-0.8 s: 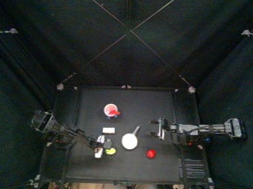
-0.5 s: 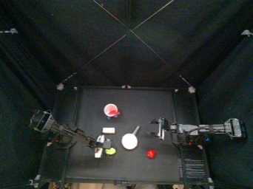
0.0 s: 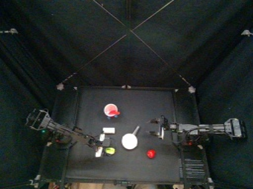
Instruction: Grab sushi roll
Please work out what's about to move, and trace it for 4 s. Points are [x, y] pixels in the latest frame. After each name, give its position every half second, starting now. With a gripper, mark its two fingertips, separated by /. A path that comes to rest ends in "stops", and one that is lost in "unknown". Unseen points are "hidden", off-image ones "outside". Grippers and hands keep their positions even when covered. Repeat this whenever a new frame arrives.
left gripper: [111, 155]/[113, 145] [112, 149]/[114, 138] [112, 142]/[113, 132] [109, 137]/[110, 127] [110, 136]/[110, 126] [110, 136]/[110, 126] [110, 135]/[110, 126] stops

